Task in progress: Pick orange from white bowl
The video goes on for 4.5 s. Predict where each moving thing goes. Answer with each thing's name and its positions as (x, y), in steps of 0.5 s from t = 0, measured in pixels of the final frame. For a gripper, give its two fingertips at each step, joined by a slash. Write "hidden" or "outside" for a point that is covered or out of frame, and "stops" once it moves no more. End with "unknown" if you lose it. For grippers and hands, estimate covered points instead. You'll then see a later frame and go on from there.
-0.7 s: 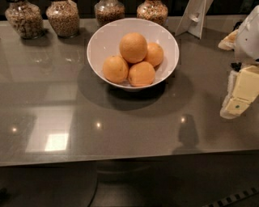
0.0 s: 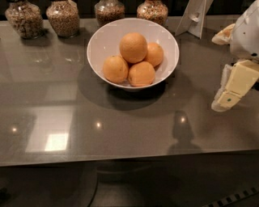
robot gripper: (215, 108)/(213, 40) (194, 92)/(196, 30) (174, 76)/(180, 19) (157, 64)/(166, 11) (146, 59)/(157, 9) (138, 59)/(148, 15) (135, 62)/(143, 25) (132, 62)/(139, 32) (129, 60)/(136, 32) (127, 58)/(135, 32)

